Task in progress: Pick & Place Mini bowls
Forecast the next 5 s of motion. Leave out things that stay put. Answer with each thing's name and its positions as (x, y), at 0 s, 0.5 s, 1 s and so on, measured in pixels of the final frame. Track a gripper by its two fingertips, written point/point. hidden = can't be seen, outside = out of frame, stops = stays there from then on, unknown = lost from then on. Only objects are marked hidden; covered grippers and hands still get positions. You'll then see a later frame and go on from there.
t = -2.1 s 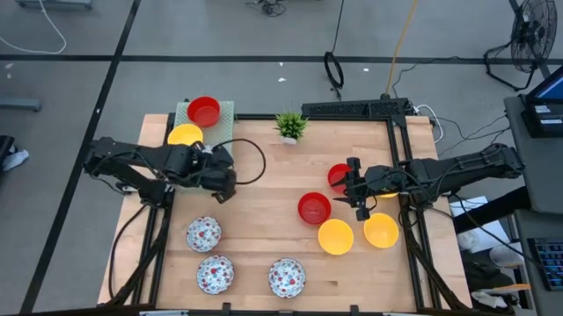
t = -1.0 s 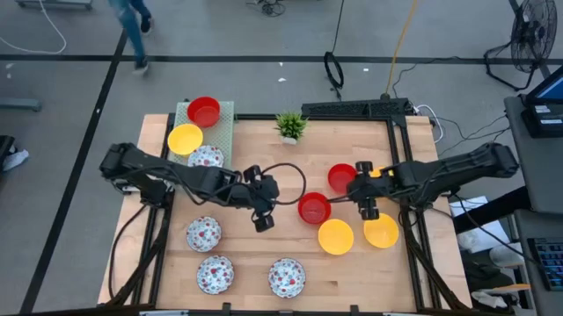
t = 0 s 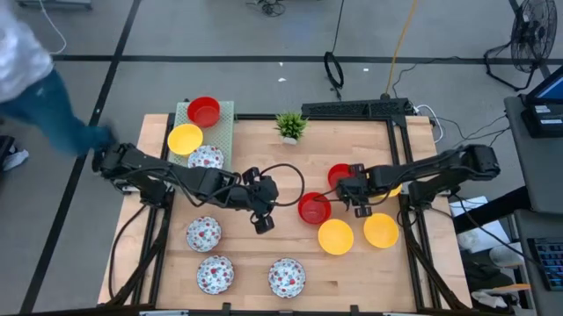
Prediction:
red mini bowl: (342, 178) (346, 176) (339, 189) (324, 212) (312, 231) (310, 238) (307, 244) (303, 244) (304, 214) (276, 156) (225, 111)
robot's left gripper: (277, 198)/(278, 202) (277, 198)/(278, 202) (284, 197)/(284, 203) (299, 202)/(295, 221) (306, 214)/(299, 231) (303, 231)/(293, 248) (299, 240)/(294, 248) (292, 250)/(291, 251) (295, 229)/(295, 230) (282, 168)/(282, 169) (238, 116)/(238, 116)
robot's right gripper: (351, 196)/(350, 188) (348, 192)/(348, 192) (339, 198)/(339, 197) (326, 228)/(326, 228) (326, 245)/(326, 245) (329, 252)/(329, 252) (324, 255)/(324, 255) (323, 255)/(319, 252) (329, 231)/(320, 217) (328, 208)/(325, 193) (326, 189)/(327, 174)

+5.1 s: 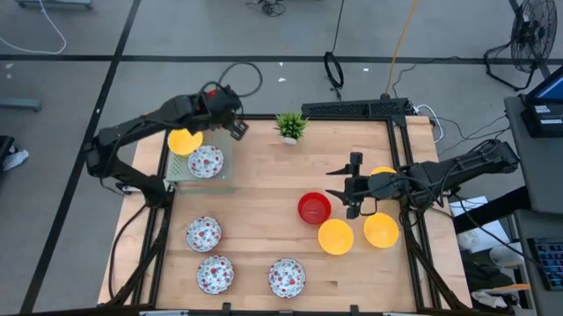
red mini bowl: (214, 104) (204, 106) (203, 111) stops
yellow mini bowl: (384, 182) (384, 182) (384, 182) (384, 182) (384, 182) (384, 182) (384, 182) (384, 181) (384, 180) (384, 179) (350, 190)
robot's left gripper: (230, 112)/(231, 113) (218, 103)/(218, 104) (215, 108)/(216, 108) (216, 109)/(216, 109) (215, 109)/(220, 111) (227, 107)/(234, 110) (258, 128)/(263, 133) (269, 155)/(272, 163) (271, 170)/(273, 179) (271, 175)/(272, 184) (271, 175)/(271, 185)
robot's right gripper: (325, 189)/(327, 175) (325, 189)/(327, 175) (326, 189)/(327, 175) (327, 190)/(328, 176) (327, 190)/(329, 176) (335, 191)/(337, 178) (358, 196)/(365, 187) (368, 188)/(377, 182) (364, 192)/(372, 186) (367, 189)/(367, 189) (339, 200)/(339, 200)

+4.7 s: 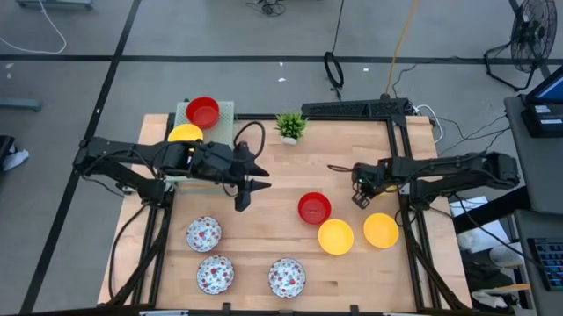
yellow mini bowl: (384, 179) (327, 197) (307, 207) (301, 219) (297, 228) (297, 219) (297, 211) (289, 189) (250, 141) (202, 119) (184, 126)
robot's left gripper: (271, 175)/(271, 185) (271, 176)/(271, 186) (279, 186)/(277, 196) (293, 213)/(287, 225) (296, 229)/(287, 243) (291, 236)/(290, 237) (291, 235)/(291, 236) (291, 209)/(291, 209) (262, 152)/(262, 153) (210, 119)/(210, 119) (190, 123)/(191, 124)
robot's right gripper: (361, 190)/(361, 190) (325, 210)/(325, 210) (311, 224)/(311, 224) (312, 242)/(312, 242) (309, 243)/(309, 243) (309, 243)/(309, 243) (316, 239)/(310, 233) (325, 204)/(322, 193) (330, 197)/(329, 187) (327, 199)/(326, 189) (327, 199)/(326, 190)

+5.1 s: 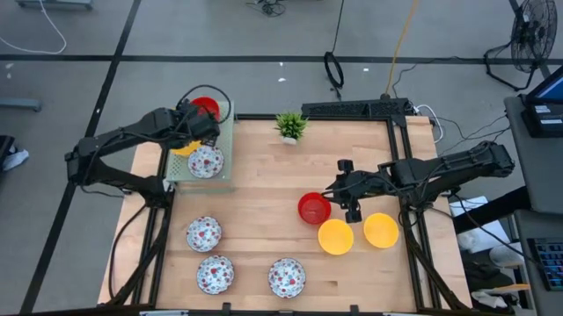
red mini bowl: (314, 208) (314, 208) (314, 208) (314, 208) (314, 208) (314, 208) (314, 208) (315, 208) (307, 195) (299, 181) (272, 157)
robot's left gripper: (192, 126)/(192, 126) (196, 134)/(196, 134) (202, 137)/(202, 137) (199, 131)/(207, 134) (237, 134)/(244, 139) (270, 182)/(272, 193) (300, 210)/(298, 220) (308, 218)/(305, 227) (303, 214)/(301, 220) (302, 213)/(302, 213) (275, 154)/(275, 155)
robot's right gripper: (327, 199)/(326, 190) (327, 199)/(326, 190) (327, 199)/(326, 190) (327, 200)/(326, 191) (331, 222)/(328, 215) (332, 223)/(330, 216) (340, 231)/(337, 223) stops

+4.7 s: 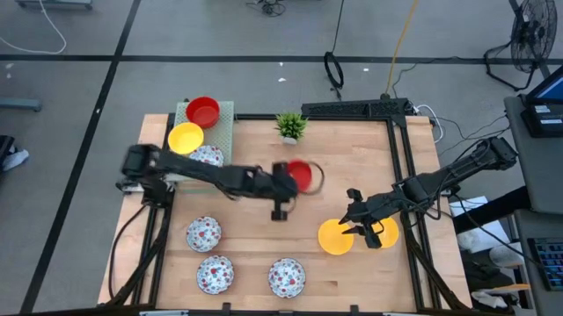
red mini bowl: (296, 176) (256, 144) (216, 113) (202, 105) stops
yellow mini bowl: (381, 230) (381, 230) (381, 230) (381, 230) (381, 230) (381, 230) (381, 230) (381, 229) (382, 226) (382, 216) (376, 211)
robot's left gripper: (297, 194)/(297, 194) (246, 129)/(247, 130) (212, 109)/(212, 109) (214, 111)/(214, 111) (213, 110)/(218, 112) (224, 107)/(232, 111) (250, 132)/(255, 139) (253, 143)/(258, 151) (254, 145)/(258, 153) (255, 151)/(259, 160) (260, 157)/(263, 166)
robot's right gripper: (342, 233)/(339, 225) (341, 233)/(339, 225) (340, 233)/(338, 225) (340, 233)/(338, 225) (340, 233)/(338, 225) (340, 233)/(338, 225) (354, 236)/(353, 229) (369, 250)/(371, 243) (372, 245)/(374, 239) (378, 234)/(378, 234) (372, 225)/(372, 225)

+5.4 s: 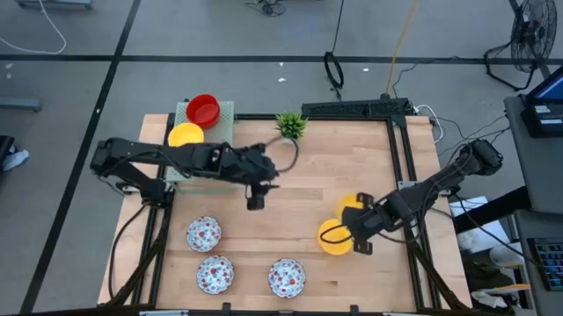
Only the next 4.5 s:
yellow mini bowl: (352, 210) (331, 222) (310, 235) (304, 240) (301, 244) (298, 248) (304, 233) (308, 213) (302, 181) (280, 145)
robot's left gripper: (280, 175)/(279, 186) (294, 204)/(290, 214) (303, 229)/(296, 239) (306, 231)/(299, 241) (295, 241)/(286, 249) (287, 249)/(286, 250) (291, 245)/(290, 246) (295, 232)/(294, 232) (303, 206)/(303, 206) (286, 157)/(286, 158)
robot's right gripper: (349, 229)/(349, 229) (329, 250)/(329, 250) (318, 252)/(318, 252) (318, 260)/(318, 260) (315, 257)/(315, 257) (313, 255)/(311, 253) (314, 249)/(306, 236) (321, 221)/(317, 204) (322, 191)/(324, 174) (326, 188)/(330, 173)

